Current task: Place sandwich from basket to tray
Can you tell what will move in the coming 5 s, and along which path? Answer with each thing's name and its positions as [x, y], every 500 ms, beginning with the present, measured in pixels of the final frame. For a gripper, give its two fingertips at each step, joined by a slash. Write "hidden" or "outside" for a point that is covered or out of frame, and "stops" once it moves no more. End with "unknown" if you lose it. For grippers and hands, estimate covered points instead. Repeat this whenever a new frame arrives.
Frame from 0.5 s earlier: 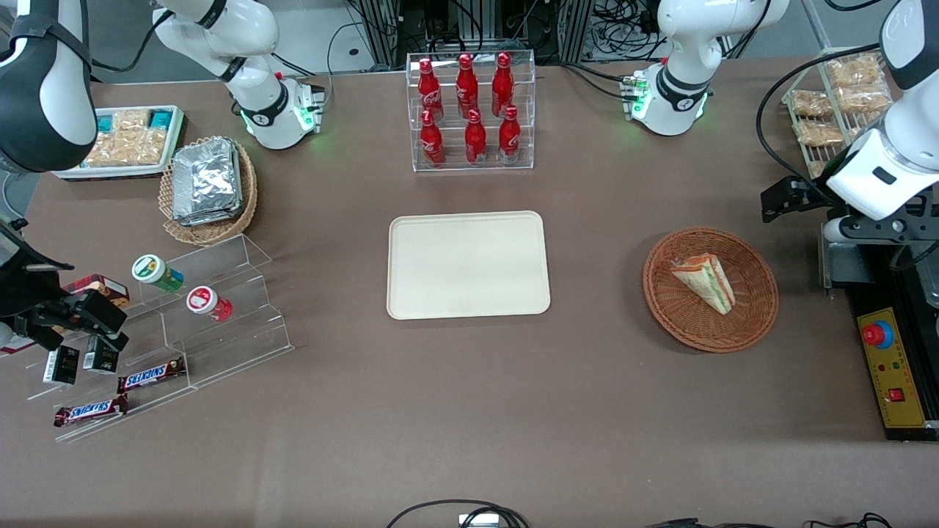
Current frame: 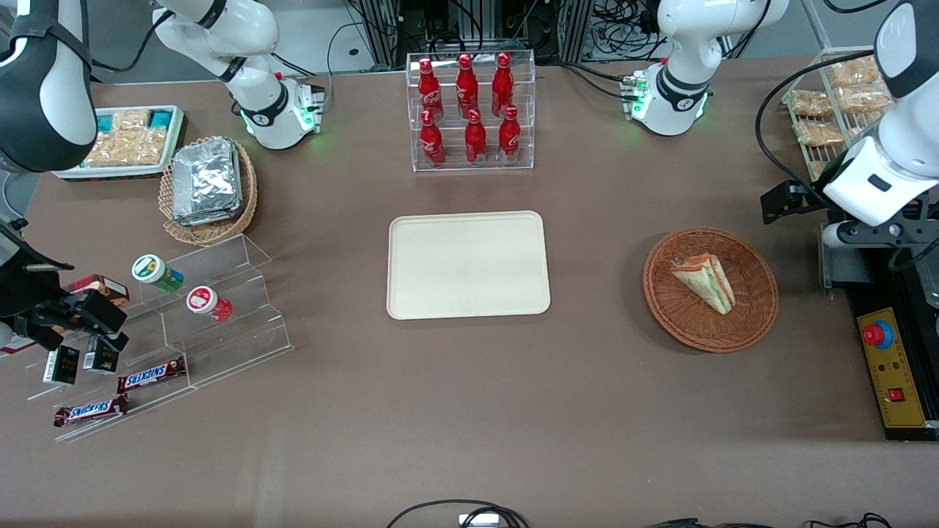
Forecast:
wrapped triangular sandwich: [706, 282] [706, 282] [706, 282] [706, 282] [706, 282] [706, 282] [706, 282] [712, 285] [717, 289] [649, 288] [598, 277]
gripper: [767, 219]/[827, 217] [738, 250]/[790, 244] [711, 271]/[752, 256] [699, 279]/[733, 259] [694, 280]/[725, 259] [690, 282]/[719, 259] [697, 277]/[710, 267] [707, 274]/[713, 269] [711, 275]/[719, 270] [643, 273]/[652, 270] [591, 253]/[600, 253]

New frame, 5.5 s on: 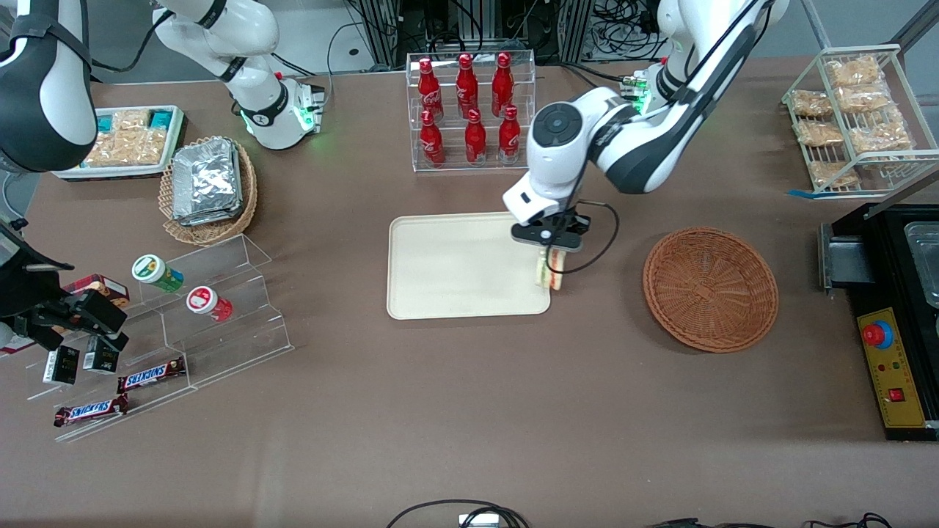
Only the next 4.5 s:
wrapped triangular sandwich: [553, 263] [520, 255] [512, 258] stops
gripper: [551, 239]/[560, 240] [517, 235]/[525, 236] [510, 241]/[518, 242] [505, 239]/[518, 241] [489, 245]/[526, 249] [509, 278]/[551, 275] [570, 311]/[614, 296] [618, 319]/[662, 297] [662, 317]/[709, 297] [753, 278]/[810, 267]

